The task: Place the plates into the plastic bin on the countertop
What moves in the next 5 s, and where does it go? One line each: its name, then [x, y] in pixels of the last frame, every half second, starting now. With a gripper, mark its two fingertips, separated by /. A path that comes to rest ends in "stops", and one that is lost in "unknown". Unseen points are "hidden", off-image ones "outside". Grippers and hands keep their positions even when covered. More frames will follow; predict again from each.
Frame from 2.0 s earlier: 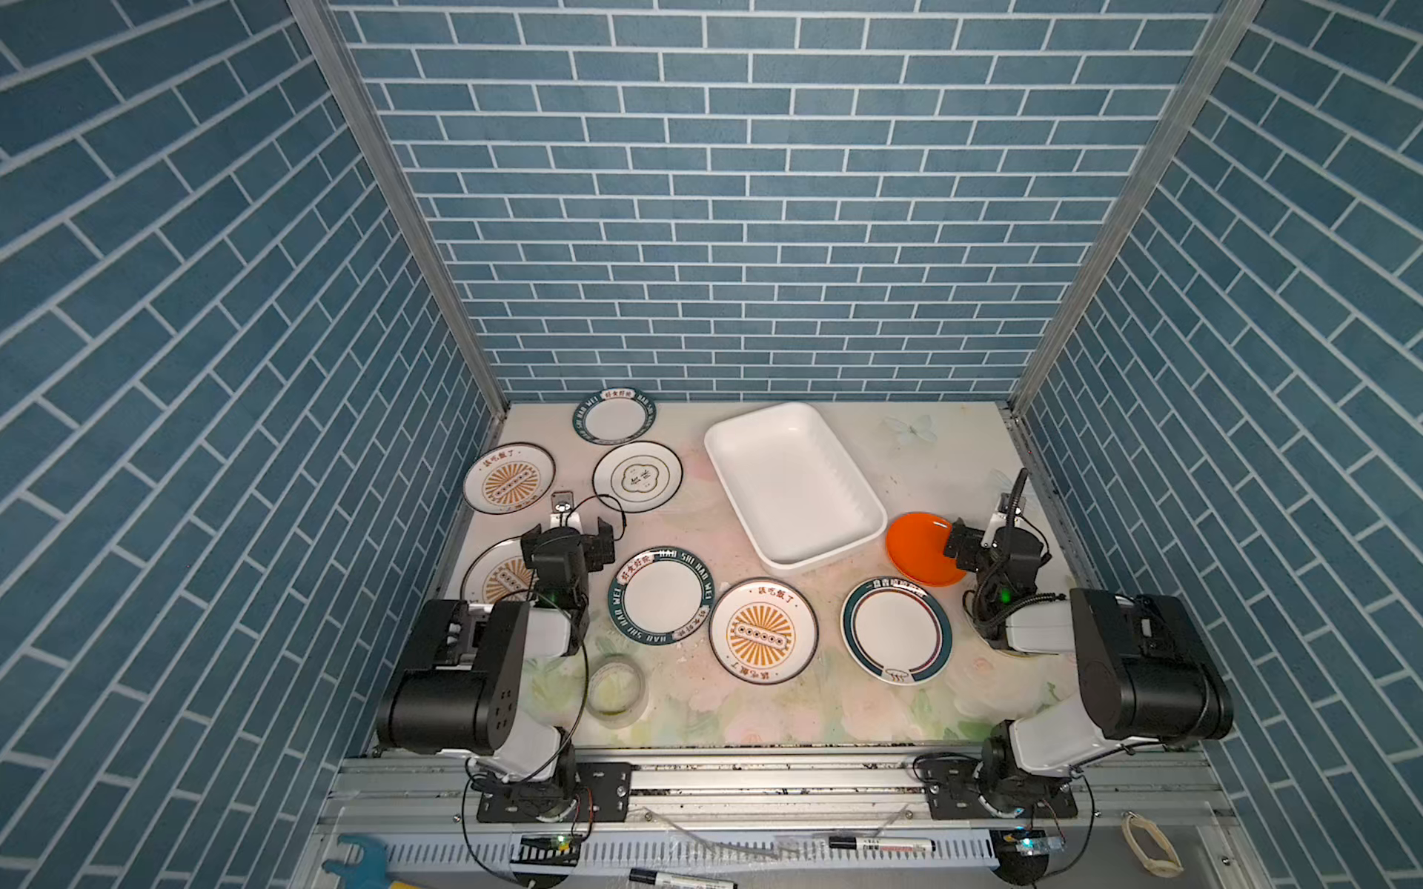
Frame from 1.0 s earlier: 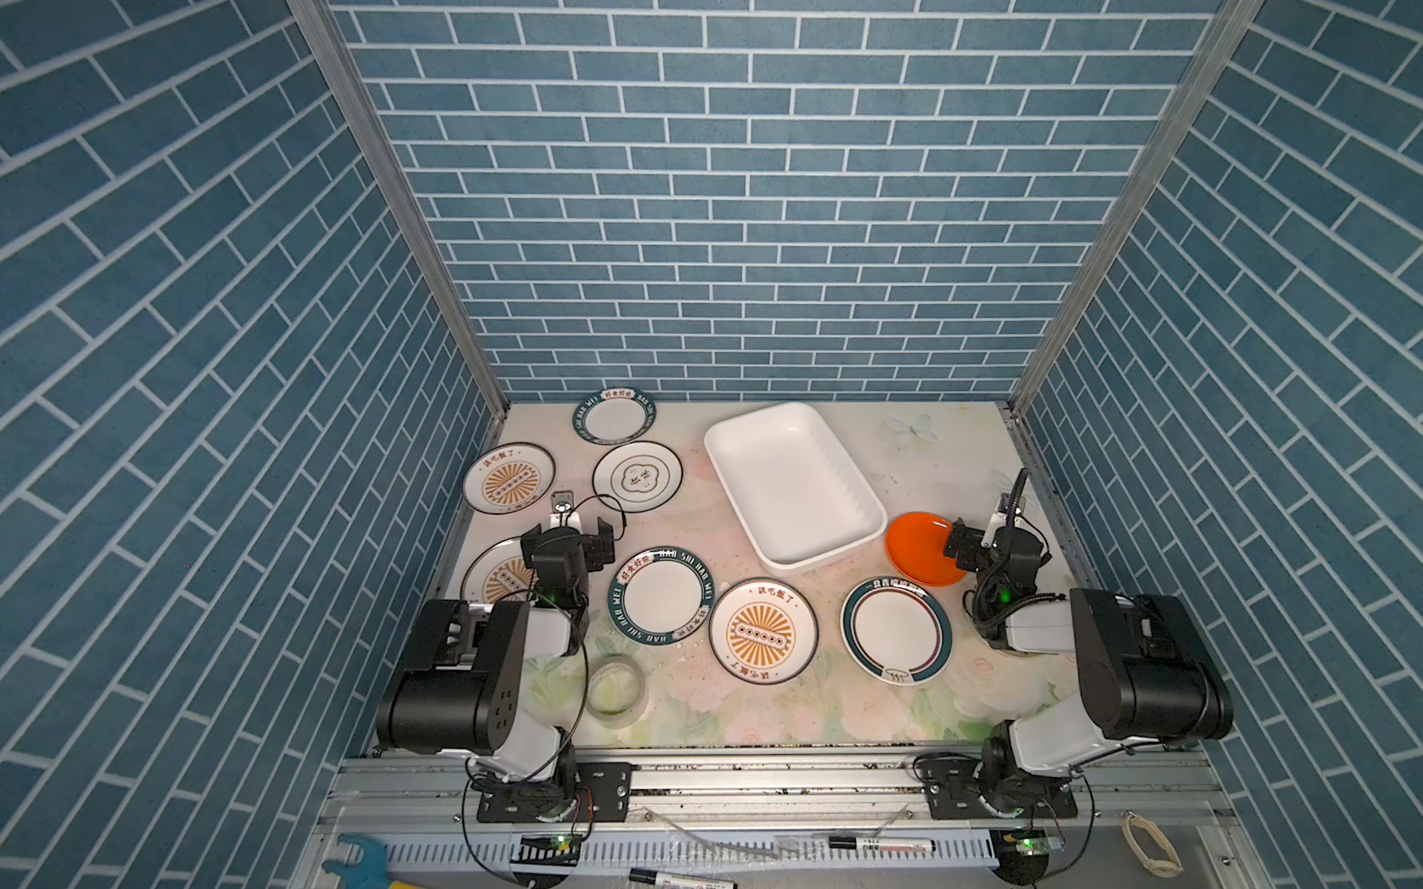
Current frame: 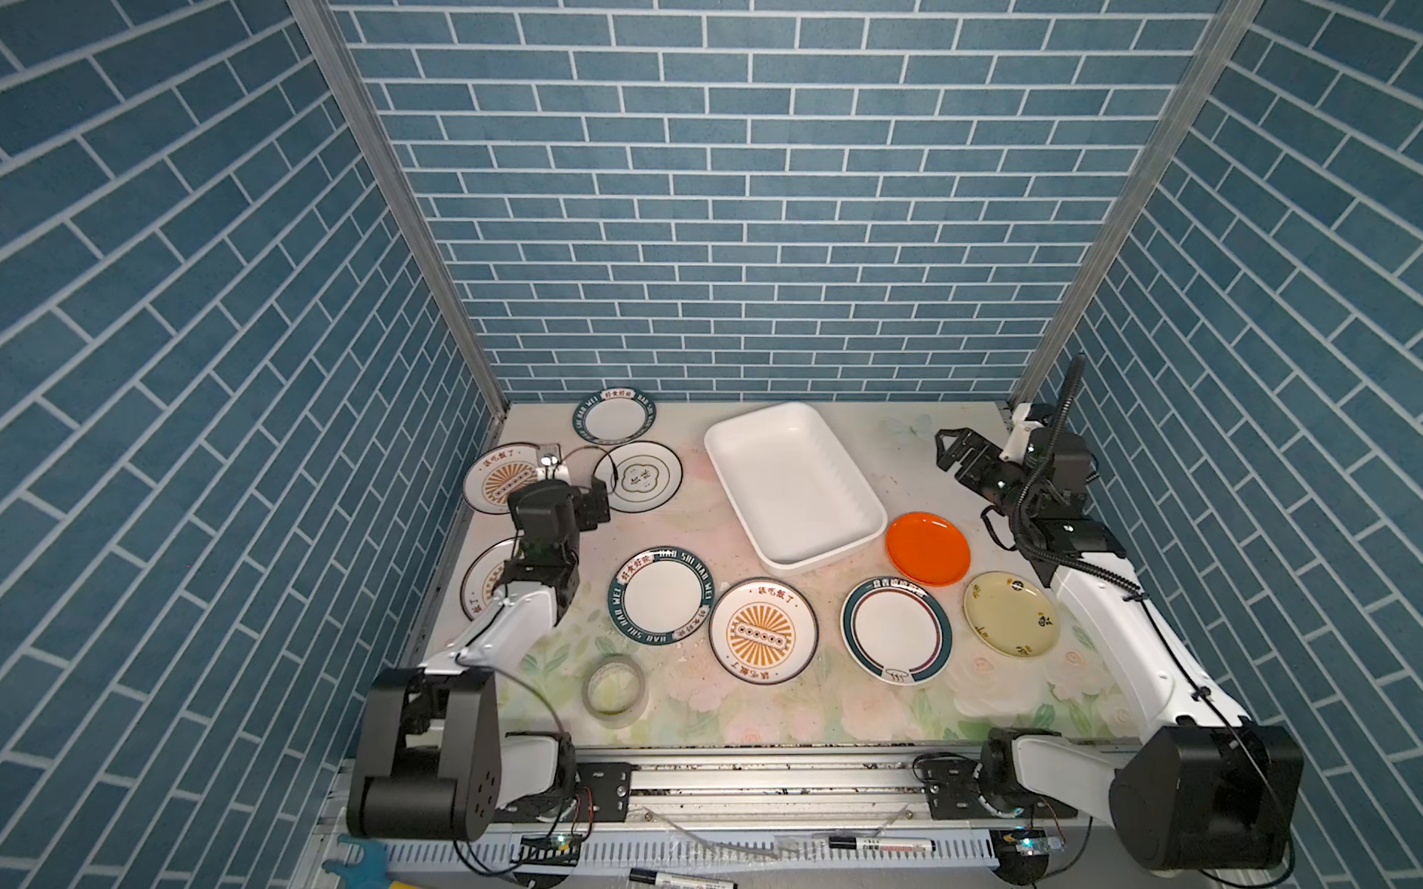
white plate with orange sunburst: [514, 582] [514, 582] [514, 582] [514, 582] [514, 582] [514, 582] [514, 580] [518, 573] [525, 564] [594, 489] [691, 446]
robot's left gripper: [535, 486]/[594, 479] [642, 449]/[693, 429] [628, 472]/[670, 440] [493, 607]/[515, 549] [487, 652]/[480, 596] [498, 652]/[488, 601] [496, 631]/[488, 587] [501, 615]/[500, 608] [513, 606]/[513, 603] [520, 518]/[521, 515] [677, 435]/[679, 433]
robot's right gripper: [938, 434]/[979, 461] [823, 392]/[856, 417] [807, 377]/[835, 399] [792, 376]/[827, 394] [785, 382]/[820, 401] [797, 389]/[834, 408] [805, 390]/[843, 412] [820, 390]/[860, 413] [825, 393]/[866, 416] [828, 385]/[864, 409] [860, 385]/[896, 411]

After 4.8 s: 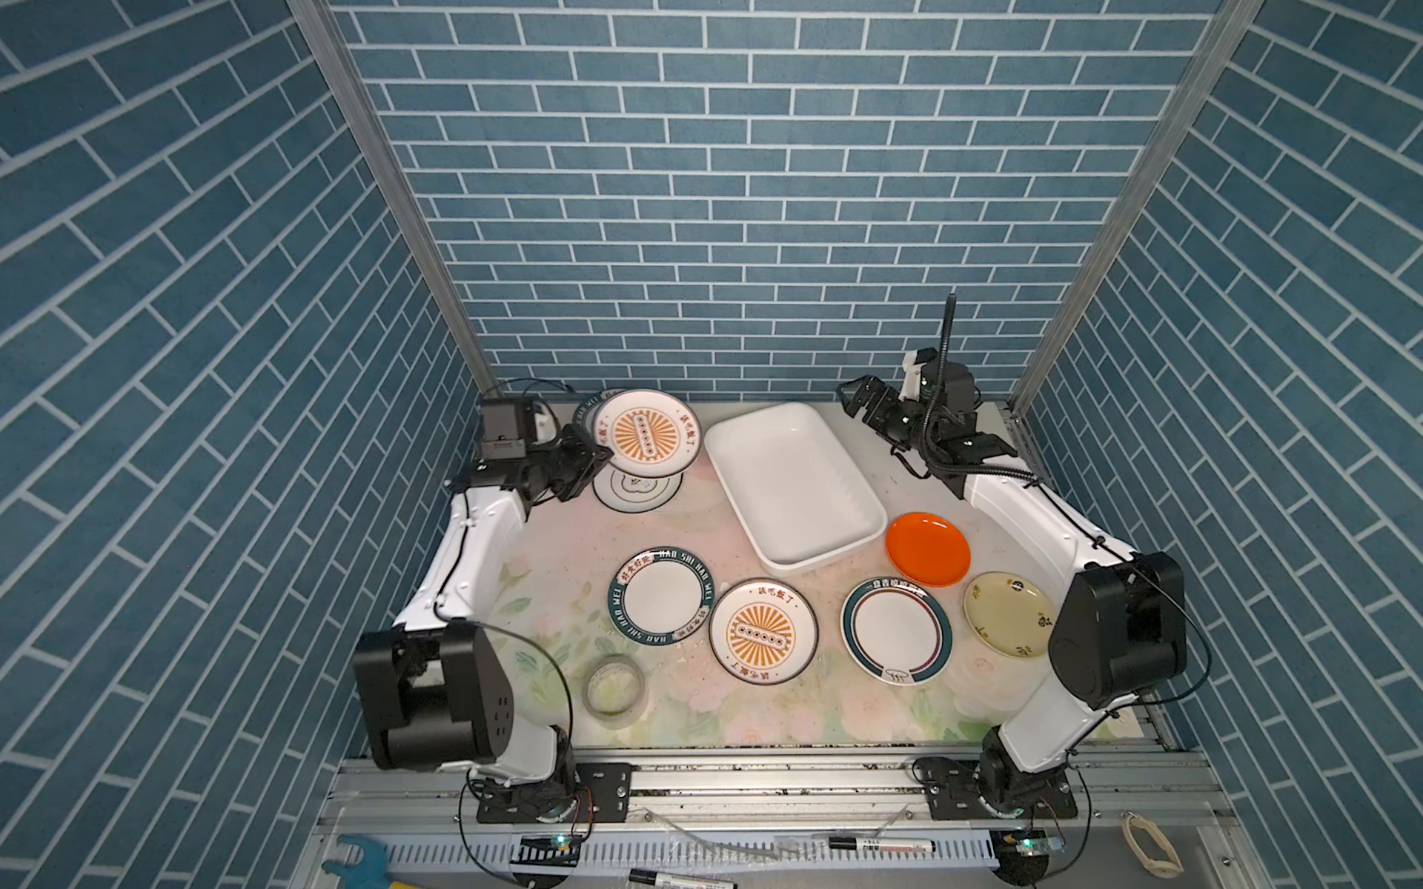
white plate with orange sunburst: [645, 433] [760, 465] [798, 483] stops
robot's left gripper: [611, 454]/[612, 451] [746, 461]/[748, 459] [764, 481]/[767, 480] [763, 484]/[773, 479] [754, 485]/[777, 474] [743, 454]/[774, 442] [647, 464]/[692, 443] [588, 592]/[624, 550] [606, 628]/[632, 587] [627, 607]/[639, 588] [631, 590]/[632, 587]
robot's right gripper: [840, 387]/[875, 412] [896, 391]/[935, 418] [921, 401]/[963, 431] [926, 401]/[968, 432] [925, 408]/[968, 439] [936, 412]/[980, 443] [898, 413]/[944, 440] [832, 426]/[877, 446] [825, 430]/[871, 449] [833, 426]/[880, 446] [838, 430]/[885, 450]

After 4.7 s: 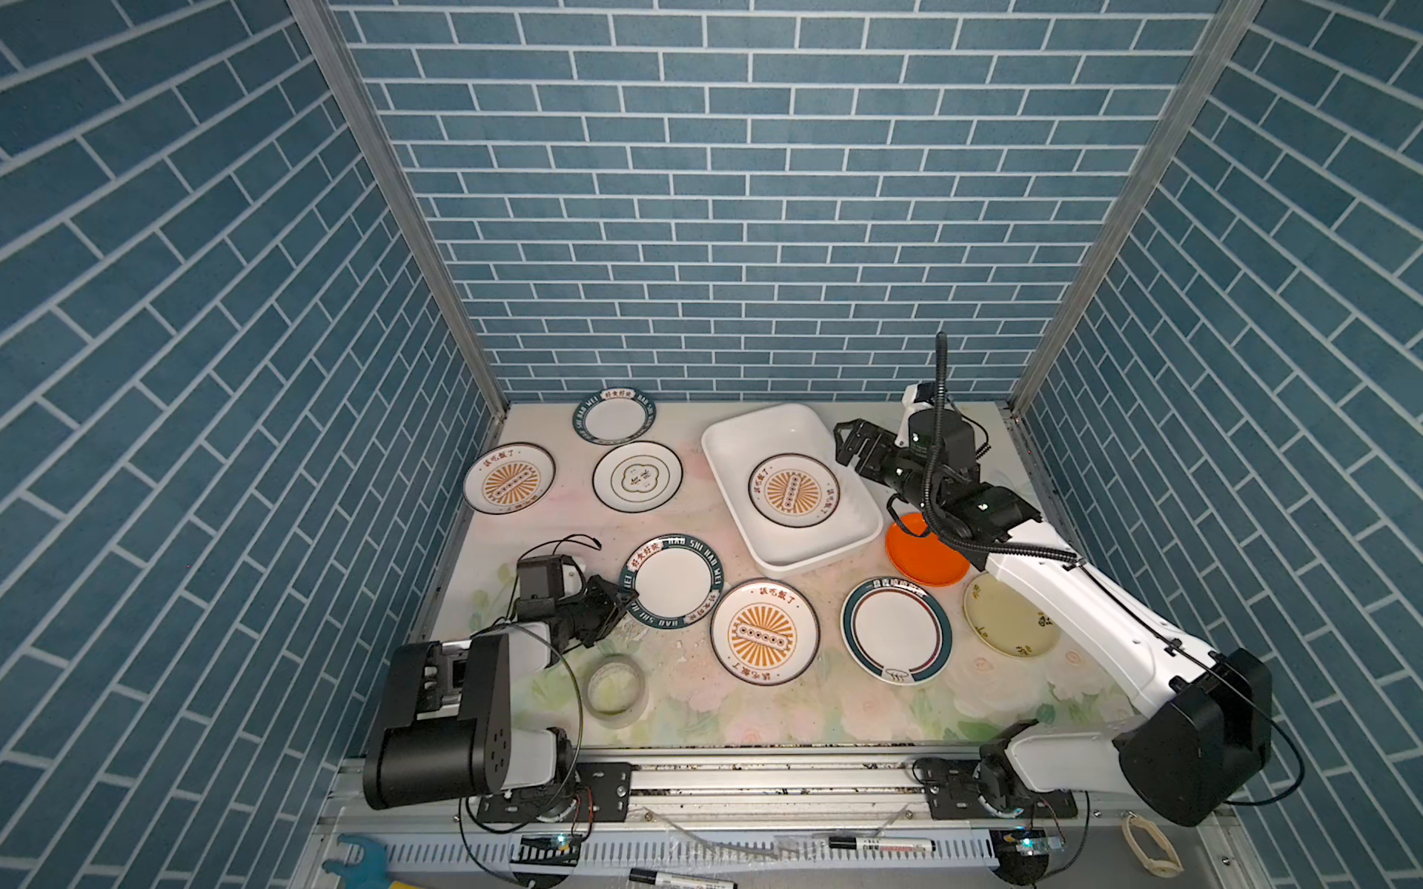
plate with lettered green rim: [672, 580] [666, 561] [661, 542] [669, 511] [736, 485] [776, 473] [794, 470] [795, 476] [798, 485] stops
robot's left gripper: [632, 603]/[638, 595] [625, 585]/[627, 582] [619, 558]/[621, 555] [620, 518]/[622, 516] [696, 484]/[698, 483] [734, 478]/[737, 476] [758, 470]/[760, 468] [760, 476]/[763, 474] [763, 486]/[766, 484] [752, 495]/[771, 481] [744, 473]/[777, 454]
robot's right gripper: [836, 427]/[883, 447] [838, 430]/[885, 450] [833, 434]/[880, 453] [830, 441]/[878, 459] [890, 430]/[935, 455] [909, 432]/[953, 457] [910, 427]/[950, 449] stops

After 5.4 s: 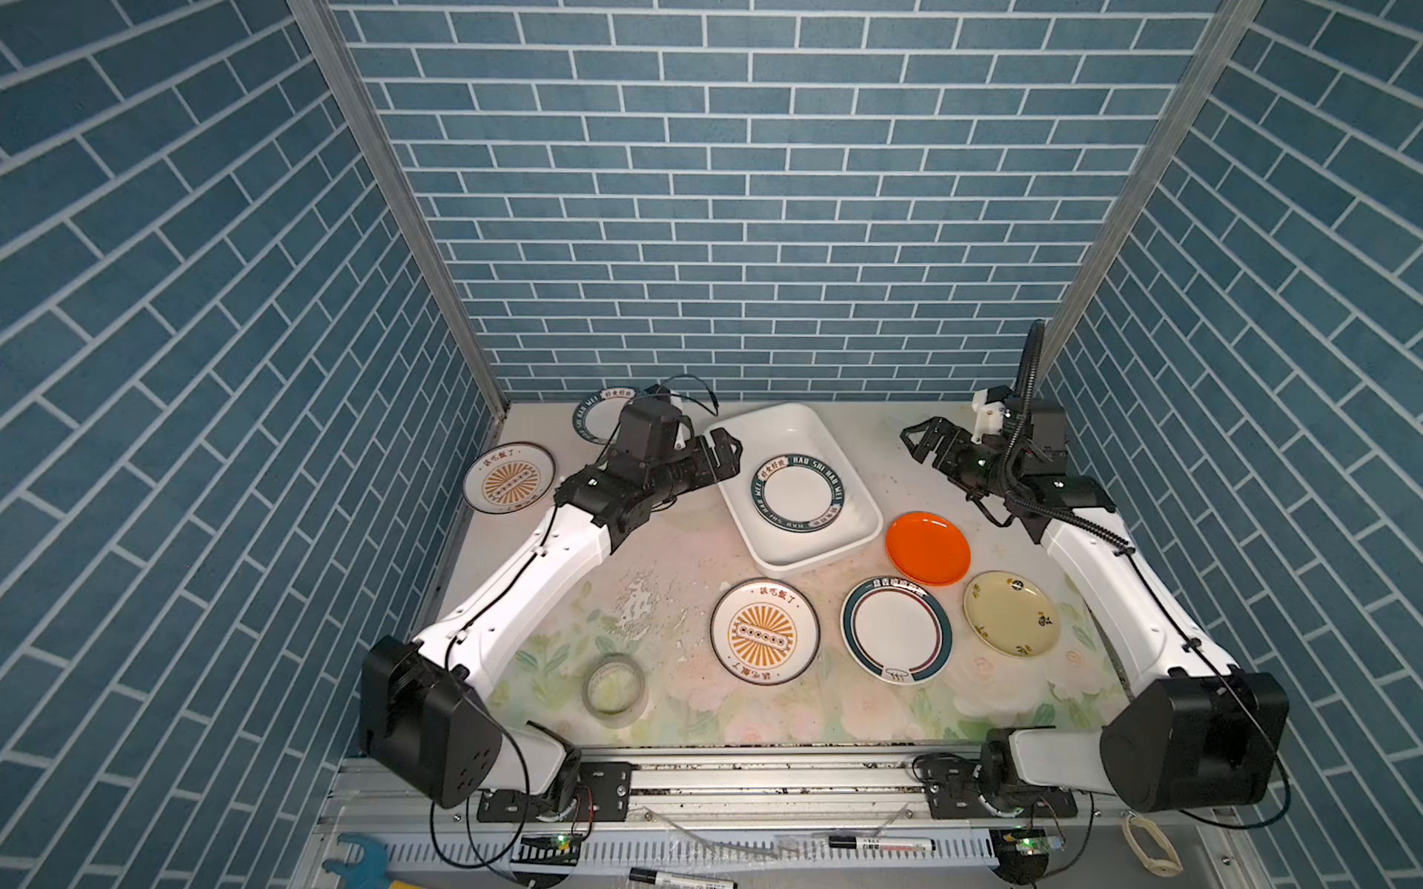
robot's left gripper: [689, 465]/[740, 447] [663, 529]/[711, 513] [669, 550]/[714, 529] [664, 524]/[714, 514] [671, 494]/[720, 493] [674, 489]/[722, 492] [651, 474]/[693, 469] [682, 502]/[714, 485] [698, 518]/[724, 492] [699, 516]/[725, 490] [678, 502]/[705, 477]
robot's right gripper: [904, 433]/[943, 460] [899, 465]/[940, 492] [901, 486]/[941, 511] [846, 540]/[886, 550] [809, 589]/[853, 597] [806, 594]/[846, 607] [792, 610]/[824, 624] [791, 625]/[823, 638] [790, 630]/[814, 640] [804, 639]/[809, 641] [813, 635]/[815, 636]

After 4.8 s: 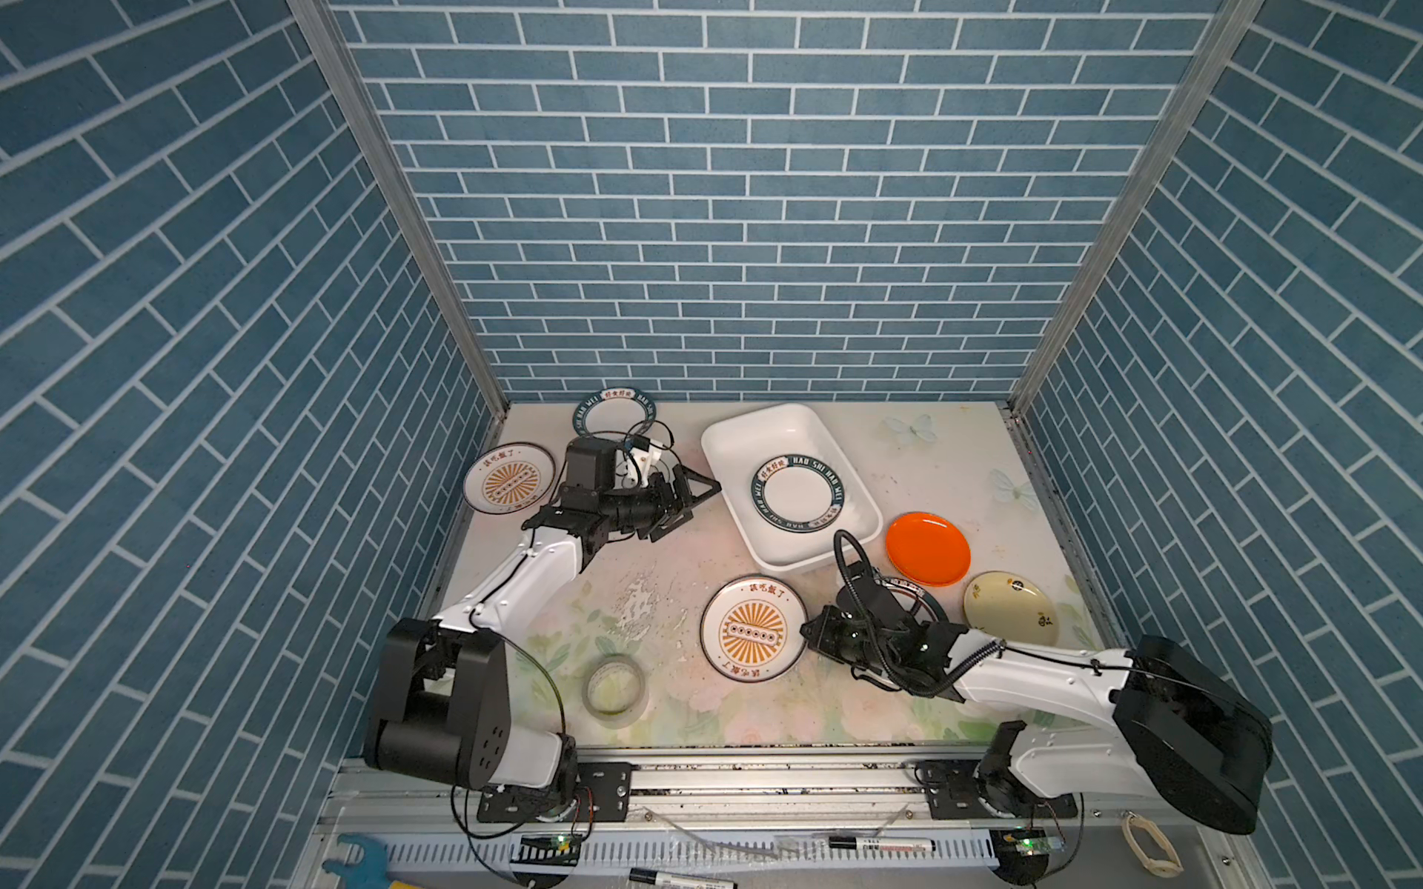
white plate with orange sunburst: [754, 627] [766, 622] [768, 567] [780, 495] [791, 473] [790, 475] [791, 479] [794, 487] stops
robot's left gripper: [693, 512]/[719, 487] [669, 499]/[695, 472] [672, 495]/[696, 469] [667, 487]/[691, 462] [668, 487]/[692, 462] [672, 489]/[694, 462] [673, 490]/[694, 463] [674, 490]/[694, 463] [683, 496]/[705, 471] [757, 539]/[788, 534] [788, 598]/[826, 602]
robot's right gripper: [802, 631]/[805, 632] [826, 634]/[828, 635] [815, 580]/[818, 581] [826, 493]/[828, 495] [826, 479]/[828, 481] [825, 483]/[827, 485] [827, 485]/[829, 487] [829, 487]/[840, 498] [836, 459]/[863, 480] [895, 532]/[936, 556] [932, 599]/[978, 629]

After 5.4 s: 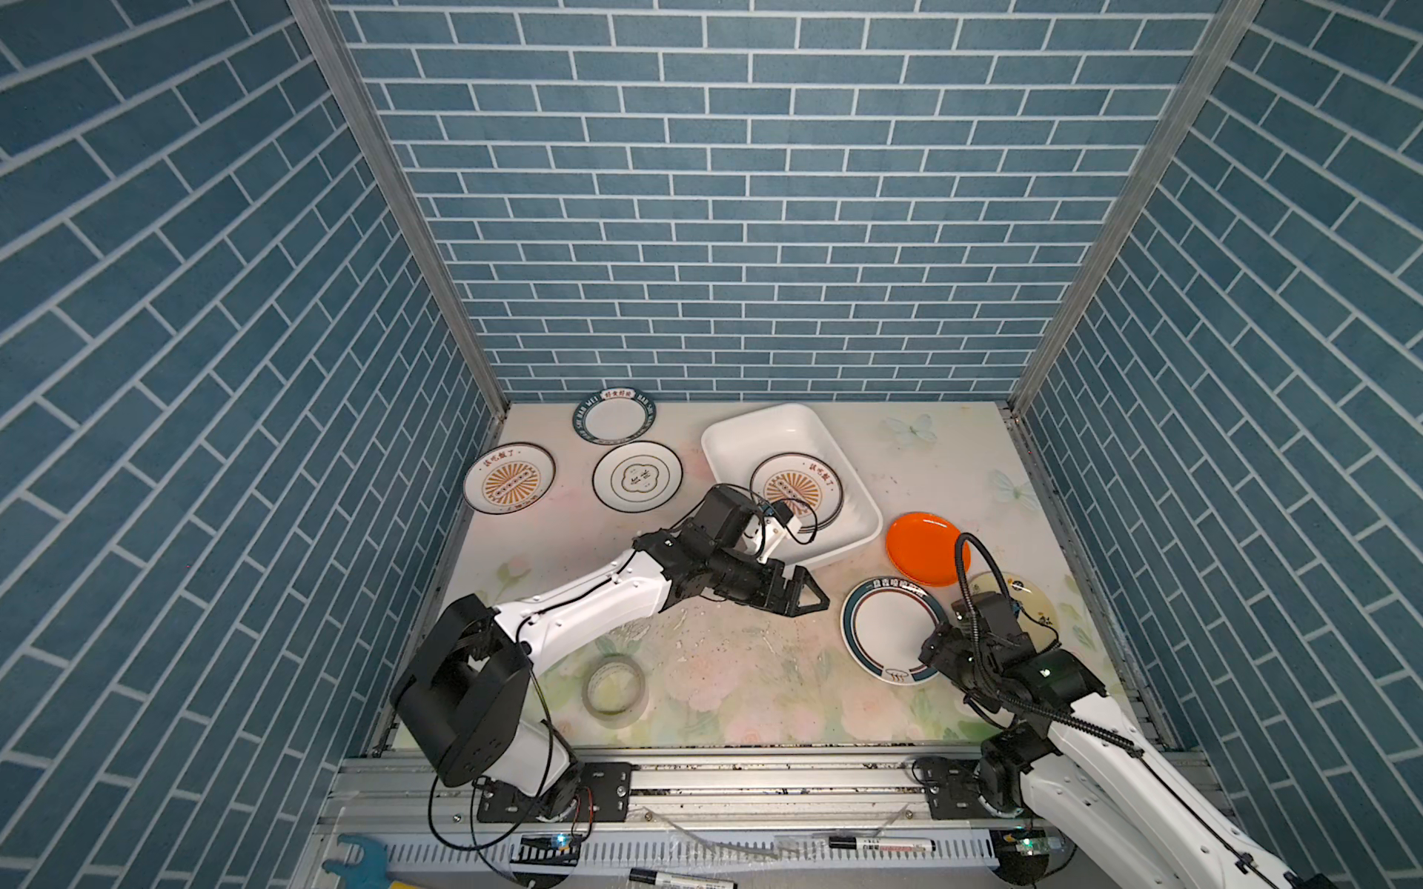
plate with green and red rim: [896, 629] [896, 629] [890, 626] [887, 621] [894, 606] [912, 577] [875, 529] [829, 488] [802, 465] [796, 469] [794, 478]
robot's left gripper: [788, 598]/[828, 606] [789, 597]/[828, 605] [797, 595]/[834, 602] [798, 595]/[835, 601] [797, 595]/[835, 601] [784, 574]/[822, 580] [737, 537]/[776, 533] [705, 519]/[742, 505] [696, 515]/[731, 497] stops
robot's right gripper: [925, 645]/[967, 676] [912, 646]/[942, 675] [914, 649]/[929, 665] [924, 650]/[926, 653] [939, 641]/[941, 643] [965, 606]/[967, 608] [921, 546]/[923, 548] [868, 496]/[870, 498] [835, 478]/[837, 480] [829, 482]/[830, 484] [825, 493]/[826, 495]

